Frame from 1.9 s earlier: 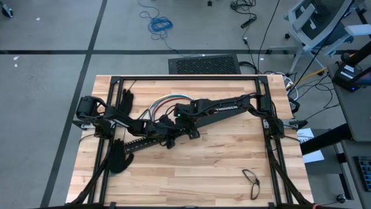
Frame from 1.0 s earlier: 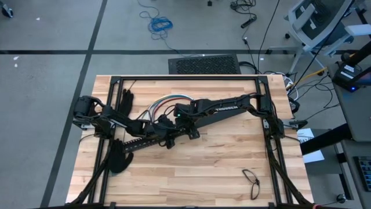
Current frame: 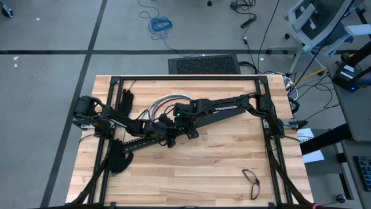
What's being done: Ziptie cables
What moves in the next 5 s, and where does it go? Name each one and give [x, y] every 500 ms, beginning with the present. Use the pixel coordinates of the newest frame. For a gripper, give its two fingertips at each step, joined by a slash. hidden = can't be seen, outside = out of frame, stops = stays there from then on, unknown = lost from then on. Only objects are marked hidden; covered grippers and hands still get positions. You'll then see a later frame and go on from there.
robot's left gripper: [178, 126]/[181, 134] [178, 127]/[181, 135] [176, 127]/[178, 136] [173, 126]/[176, 134] [173, 125]/[176, 134] [173, 125]/[176, 134] [174, 126]/[176, 132] [174, 126]/[176, 132] [174, 126]/[176, 133] [170, 124]/[172, 135] [170, 125]/[173, 136]

